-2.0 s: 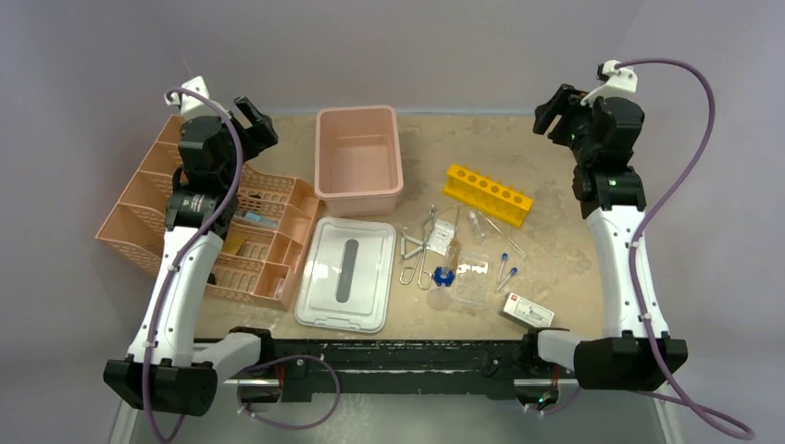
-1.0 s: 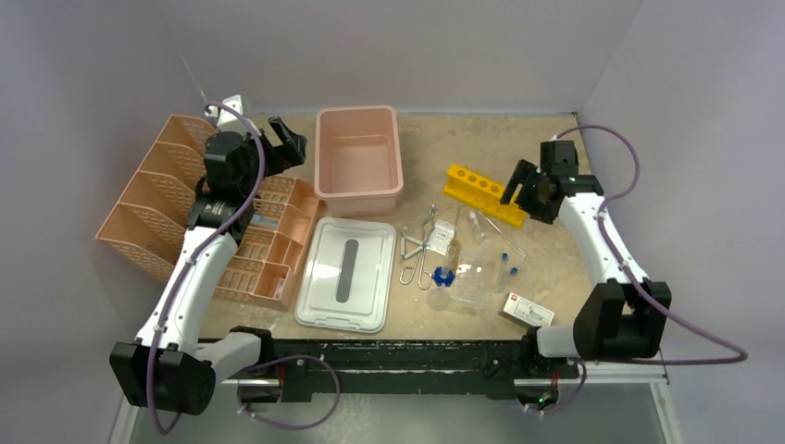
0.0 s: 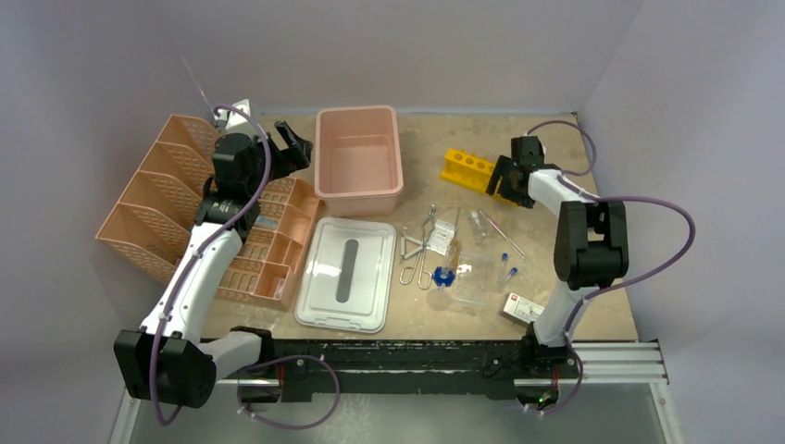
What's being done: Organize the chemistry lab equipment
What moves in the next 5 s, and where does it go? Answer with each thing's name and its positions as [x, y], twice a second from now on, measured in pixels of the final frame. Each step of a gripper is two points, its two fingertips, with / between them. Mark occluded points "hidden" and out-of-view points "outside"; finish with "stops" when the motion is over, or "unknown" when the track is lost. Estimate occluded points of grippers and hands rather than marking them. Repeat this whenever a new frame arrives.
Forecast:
small glass beaker: [478, 224] [482, 223] [483, 224] [483, 225] [482, 224] [461, 167] [444, 138] [431, 126] stops
robot's left gripper: [279, 153]/[310, 143] [280, 152]/[311, 142] [290, 150]/[319, 141] [299, 149]/[328, 141] [298, 148]/[327, 140] [308, 145]/[334, 136] [368, 150]/[391, 144] [400, 144]/[416, 141] [413, 133]/[417, 132] stops
robot's right gripper: [493, 193]/[517, 202] [493, 184]/[518, 193] [486, 212]/[511, 221] [471, 216]/[496, 219] [469, 218]/[487, 217] [455, 160]/[472, 166] [436, 114]/[440, 132] [430, 109]/[428, 130] [428, 113]/[426, 135] stops

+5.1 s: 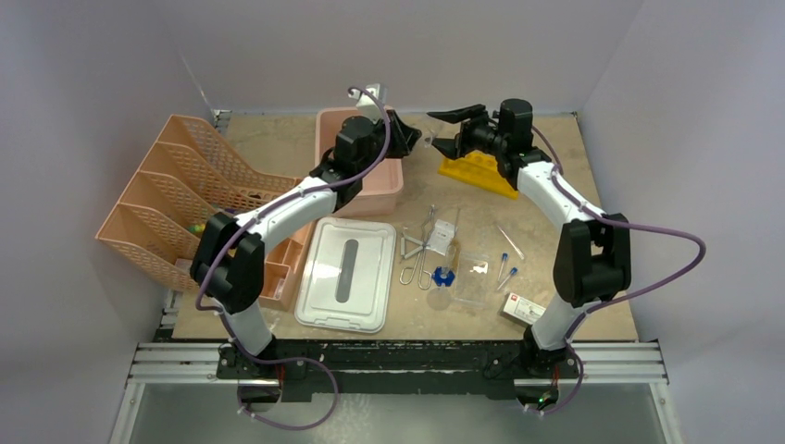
small glass beaker: [428, 132] [400, 135] [357, 134] [368, 149] [374, 151] stops
robot's left gripper: [417, 132]/[421, 132] [394, 132]/[396, 132] [346, 138]/[348, 137] [363, 156]/[365, 155] [366, 151]/[375, 149] [362, 135]/[380, 132] [350, 129]/[374, 127] [369, 168]/[391, 170] [363, 168]/[386, 168] stops
robot's right gripper: [427, 117]/[425, 138] [429, 121]/[432, 149] [466, 122]/[482, 139] [481, 138]/[504, 149] [479, 142]/[504, 152] [472, 144]/[498, 152] [473, 170]/[501, 179] [452, 203]/[473, 210] [434, 206]/[444, 214] stops

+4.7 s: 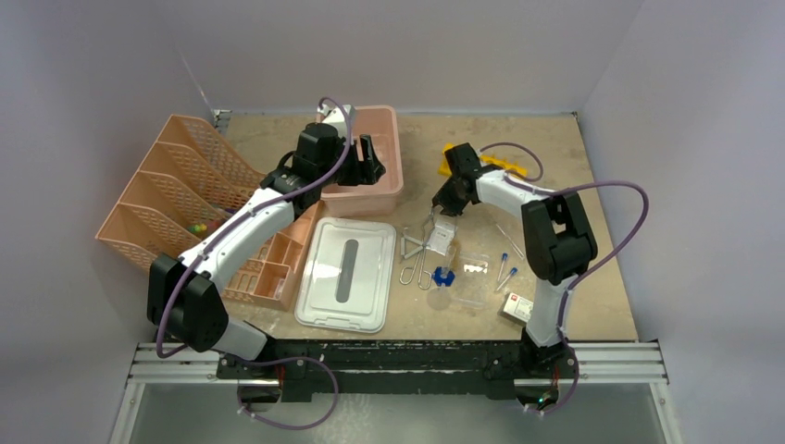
clear glass funnel: [415, 229] [416, 228] [416, 221] [418, 214] [421, 211] [424, 208] [419, 205] [411, 202] [382, 180] [354, 163] [350, 172]
robot's left gripper: [360, 168]/[384, 169] [360, 168]/[383, 169] [359, 171]/[382, 172] [361, 170]/[385, 170] [410, 178]/[430, 174] [419, 178]/[434, 175] [425, 179]/[432, 177] [422, 186]/[423, 186] [386, 155]/[388, 155] [350, 158]/[352, 158] [339, 165]/[341, 165]
robot's right gripper: [435, 206]/[441, 211] [436, 208]/[441, 212] [437, 209]/[437, 210] [437, 180]/[438, 181] [441, 166]/[441, 166] [437, 168]/[437, 168] [429, 166]/[429, 167] [424, 163]/[426, 164] [439, 141]/[451, 148] [448, 148]/[461, 155] [454, 145]/[467, 152]

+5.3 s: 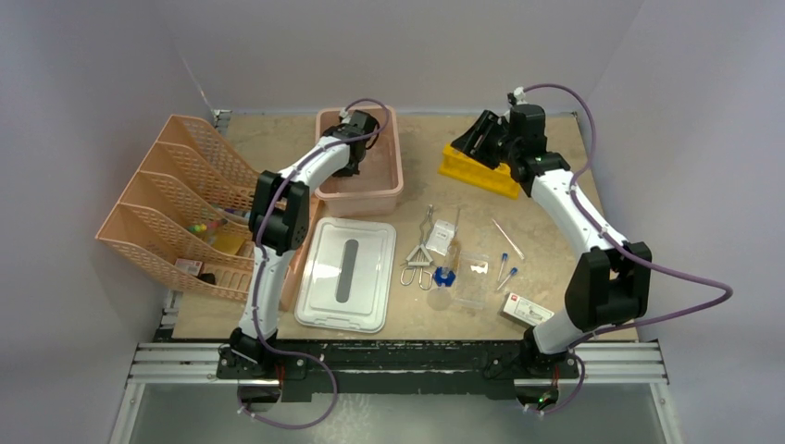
graduated cylinder with blue base: [446, 266] [446, 266] [446, 266] [446, 263] [446, 258] [446, 253] [437, 219] [410, 198] [393, 198] [393, 201] [377, 185]
robot's left gripper: [335, 174]/[337, 174] [332, 173]/[342, 174] [349, 147]/[367, 147] [358, 155]/[381, 154] [360, 150]/[383, 147] [359, 153]/[381, 150] [361, 141]/[383, 140] [391, 159]/[406, 166] [389, 186]/[398, 198] [403, 203]/[405, 208] [393, 187]/[397, 191]
robot's right gripper: [453, 144]/[467, 152] [454, 143]/[468, 151] [457, 174]/[478, 180] [432, 227]/[456, 222] [436, 257]/[455, 251] [449, 250]/[455, 248] [453, 199]/[459, 197] [417, 170]/[421, 168] [407, 177]/[410, 175] [406, 179]/[408, 177] [412, 147]/[432, 142]

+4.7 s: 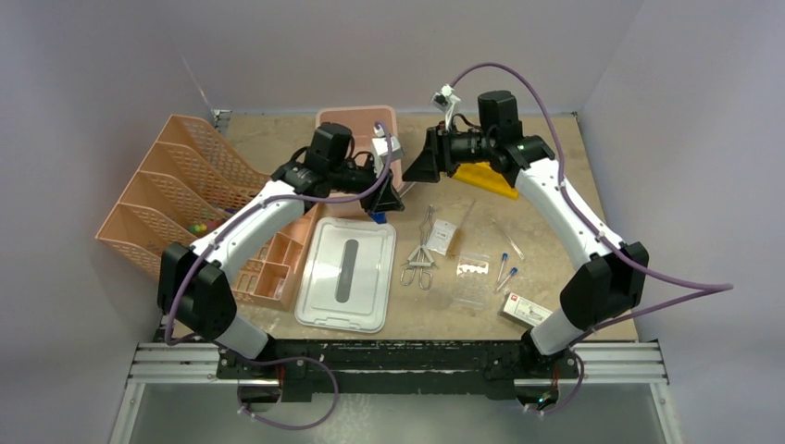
graduated cylinder with blue base: [391, 200] [366, 173] [348, 157] [344, 166] [346, 176] stops
test tube brush with tan bristles: [460, 232] [460, 232] [460, 232] [460, 232] [460, 232] [460, 232] [460, 232] [460, 232] [460, 232] [458, 231] [453, 216]
robot's left gripper: [402, 201]/[404, 206] [375, 167]/[381, 170] [351, 141]/[358, 141] [346, 172]/[353, 171] [345, 183]/[352, 183] [343, 186]/[351, 186] [340, 170]/[354, 169] [327, 136]/[350, 133] [331, 146]/[355, 143] [322, 146]/[349, 143] [313, 138]/[345, 133]
robot's right gripper: [403, 176]/[412, 169] [434, 122]/[459, 121] [444, 122]/[470, 123] [439, 120]/[465, 122] [442, 125]/[467, 127] [445, 135]/[470, 138] [447, 149]/[473, 153] [451, 198]/[468, 204] [462, 214]/[472, 217] [462, 211]/[465, 212] [453, 195]/[453, 195]

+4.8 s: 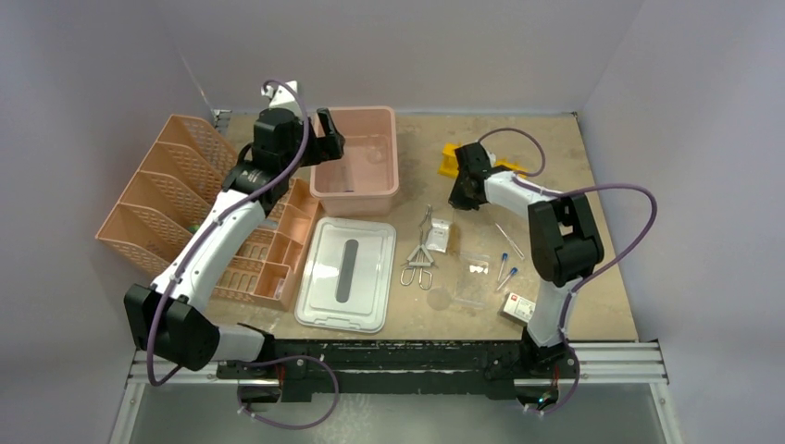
test tube brush with tan bristles: [456, 228] [446, 194] [436, 169] [431, 163] [422, 165] [404, 162] [343, 162] [342, 169] [337, 169] [333, 174] [331, 175]
robot's left gripper: [309, 144]/[343, 138] [338, 126]/[365, 121] [399, 140]/[416, 137] [424, 147]/[433, 146] [431, 151]/[432, 151] [404, 142]/[406, 142] [345, 150]/[346, 150] [346, 164]/[347, 164] [338, 156]/[340, 156] [334, 157]/[340, 157] [349, 133]/[361, 133]
robot's right gripper: [455, 205]/[455, 205] [448, 147]/[448, 147] [432, 128]/[432, 128] [427, 130]/[427, 130] [422, 135]/[422, 135] [421, 133]/[436, 137] [435, 140]/[453, 146] [441, 143]/[459, 151] [441, 146]/[459, 154] [442, 145]/[461, 152] [463, 163]/[489, 173]

